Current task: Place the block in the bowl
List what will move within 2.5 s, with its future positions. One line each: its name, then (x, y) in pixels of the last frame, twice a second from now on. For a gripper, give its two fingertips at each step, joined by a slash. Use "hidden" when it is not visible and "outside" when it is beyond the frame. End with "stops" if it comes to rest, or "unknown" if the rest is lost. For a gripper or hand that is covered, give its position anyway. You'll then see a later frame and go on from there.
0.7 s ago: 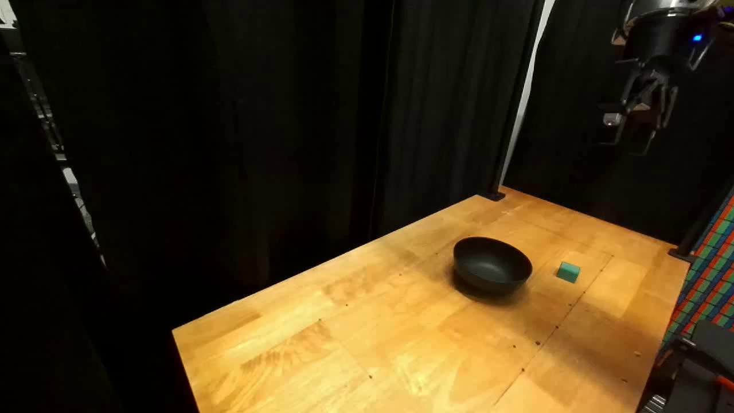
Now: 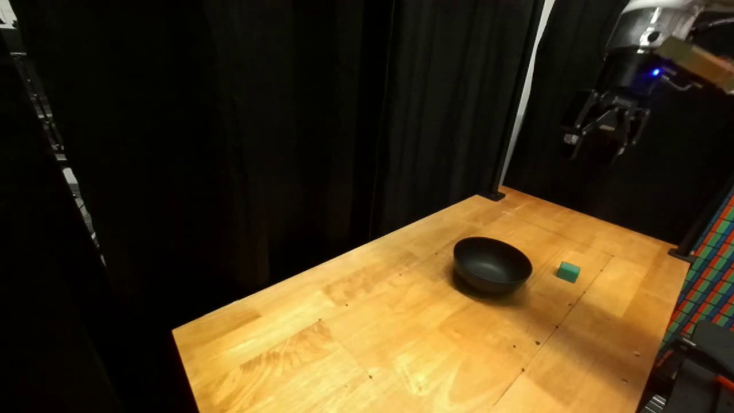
green block: (568, 272) (568, 272) (568, 272) (565, 271) (564, 271) (546, 234)
gripper: (604, 167)/(569, 160) (609, 219)/(568, 216) (616, 271)/(571, 266) (583, 272)/(544, 262) (574, 275)/(554, 270) (560, 239)/(541, 231)

